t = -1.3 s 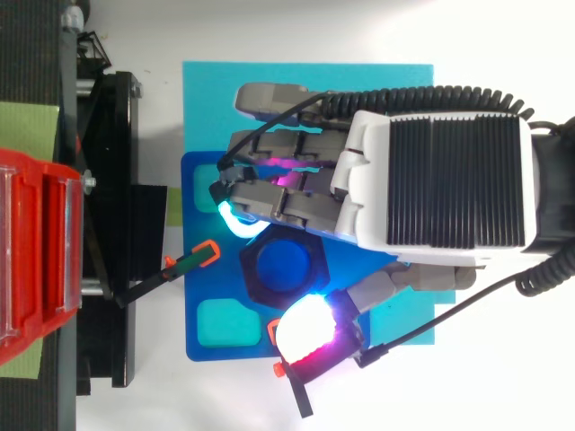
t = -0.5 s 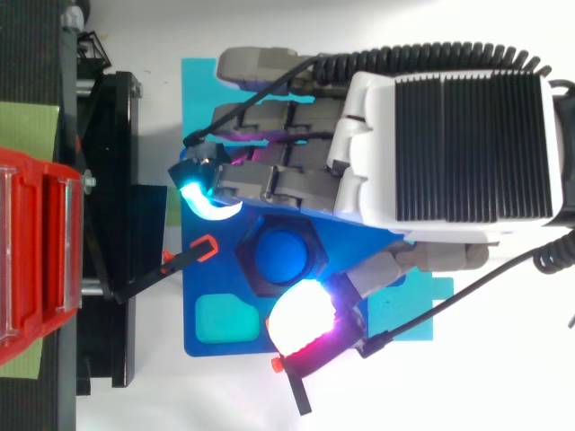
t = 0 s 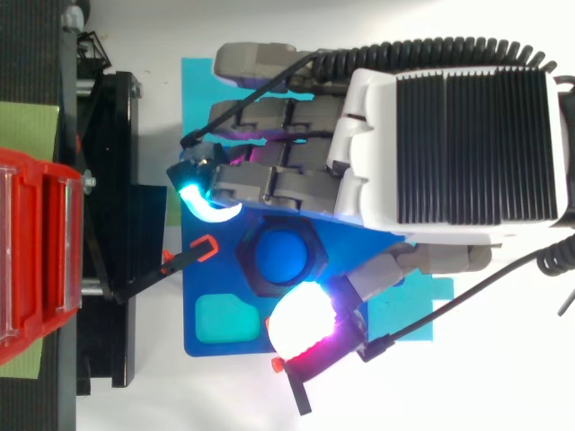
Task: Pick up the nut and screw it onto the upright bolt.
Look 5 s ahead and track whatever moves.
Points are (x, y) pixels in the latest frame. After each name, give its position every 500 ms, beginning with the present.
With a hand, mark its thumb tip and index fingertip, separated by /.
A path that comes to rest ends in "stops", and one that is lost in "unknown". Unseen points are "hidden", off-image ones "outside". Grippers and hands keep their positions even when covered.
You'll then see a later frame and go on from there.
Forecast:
five-fingered robot hand: (293, 319)/(207, 205) (296, 329)/(213, 216) (299, 339)/(219, 227) (302, 348)/(225, 238) (313, 314)/(254, 212) (320, 293)/(249, 187) (318, 311)/(218, 196) (308, 353)/(202, 239) (307, 366)/(206, 253) (313, 345)/(221, 238) (319, 320)/(238, 217)

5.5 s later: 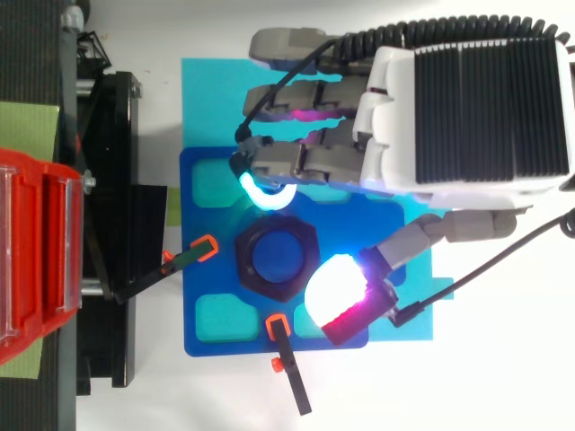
five-fingered robot hand: (328, 288)/(267, 195) (336, 274)/(291, 197) (326, 288)/(245, 189) (305, 341)/(220, 233) (308, 352)/(224, 247) (312, 327)/(235, 229) (317, 302)/(246, 210) (318, 291)/(246, 195) (304, 353)/(212, 234) (297, 389)/(208, 274) (296, 387)/(212, 275)

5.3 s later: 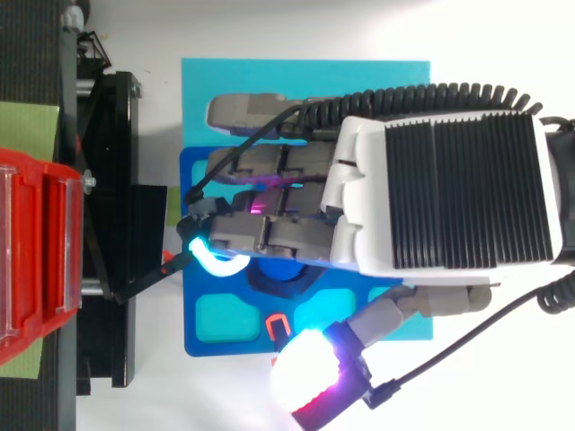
five-fingered robot hand: (298, 369)/(219, 260) (307, 310)/(242, 217) (318, 273)/(269, 194) (312, 270)/(234, 166) (305, 320)/(221, 215) (297, 370)/(209, 264) (290, 420)/(197, 312) (295, 382)/(210, 279) (300, 343)/(222, 245) (307, 306)/(238, 214) (317, 280)/(257, 195)

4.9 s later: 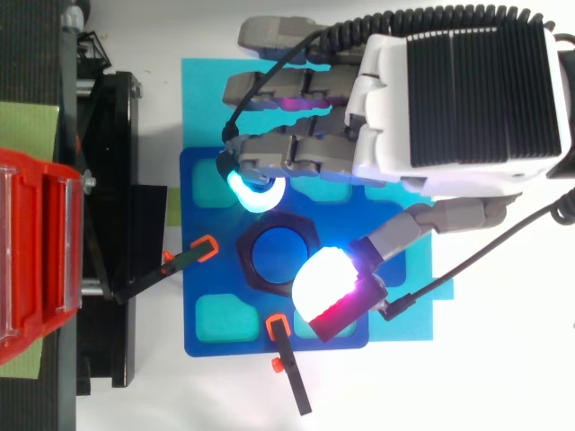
five-fingered robot hand: (317, 282)/(257, 197) (315, 283)/(247, 193) (308, 305)/(220, 198) (299, 398)/(204, 278) (296, 405)/(206, 290) (297, 385)/(214, 272) (302, 341)/(228, 239) (313, 286)/(249, 196) (305, 328)/(233, 229) (297, 370)/(217, 262) (290, 402)/(206, 286)

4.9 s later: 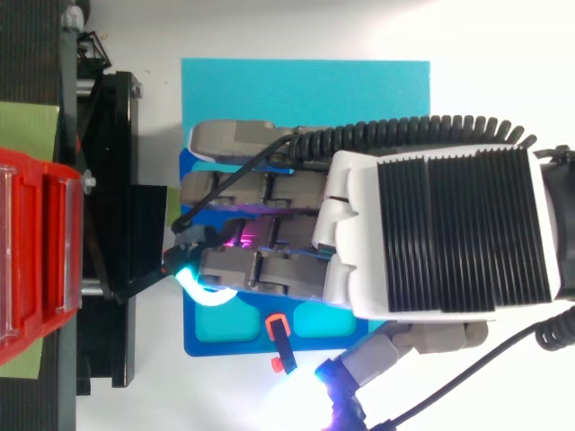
five-fingered robot hand: (290, 404)/(205, 289) (293, 382)/(213, 269) (302, 337)/(226, 233) (314, 281)/(243, 186) (313, 302)/(232, 199) (299, 378)/(206, 265) (292, 409)/(199, 298) (291, 405)/(201, 297) (292, 391)/(206, 283) (300, 347)/(215, 244) (310, 299)/(229, 201)

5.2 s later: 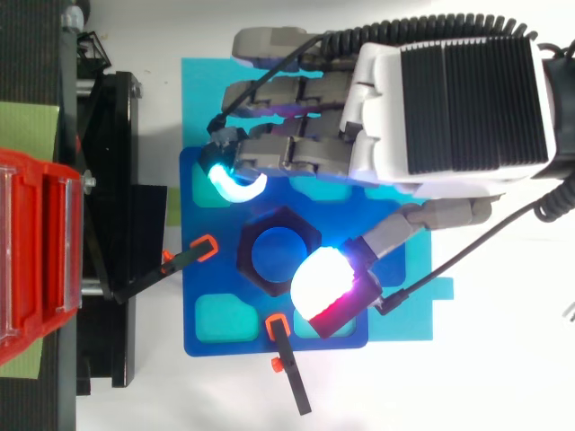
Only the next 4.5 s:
five-fingered robot hand: (314, 282)/(236, 186) (305, 309)/(209, 198) (300, 377)/(203, 260) (305, 369)/(217, 260) (307, 341)/(229, 238) (311, 299)/(249, 204) (314, 280)/(254, 184) (313, 331)/(217, 202) (296, 413)/(202, 288) (295, 414)/(202, 292)

